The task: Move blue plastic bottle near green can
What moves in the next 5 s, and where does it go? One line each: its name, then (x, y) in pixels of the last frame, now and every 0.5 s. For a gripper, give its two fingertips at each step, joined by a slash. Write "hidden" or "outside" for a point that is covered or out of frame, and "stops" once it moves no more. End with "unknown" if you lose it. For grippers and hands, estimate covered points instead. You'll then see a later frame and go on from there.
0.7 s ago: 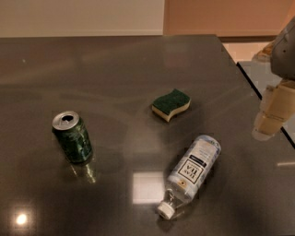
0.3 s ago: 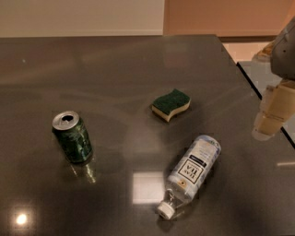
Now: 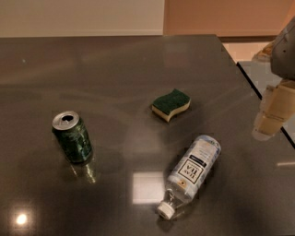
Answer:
plastic tea bottle with blue label: (190, 174) (190, 174) (190, 174) (190, 174) (189, 172) (186, 169) (183, 166) (170, 168) (156, 170) (139, 173) (121, 176)
robot gripper: (253, 59)/(259, 138) (225, 72)/(248, 153) (193, 89)/(233, 173) (171, 108)/(222, 190) (164, 125)/(213, 194) (164, 141)/(203, 191) (164, 157)/(194, 188) (150, 160)/(181, 189) (137, 163)/(167, 191) (121, 167)/(151, 194) (101, 171)/(132, 197)

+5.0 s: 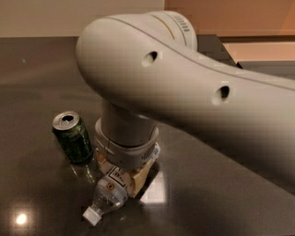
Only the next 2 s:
plastic tea bottle with blue label: (121, 176) (107, 175) (95, 175) (85, 176) (77, 175)
robot gripper: (101, 171)/(132, 197) (88, 168)/(117, 194) (76, 169)/(105, 194) (66, 169)/(96, 194) (58, 168)/(88, 192)

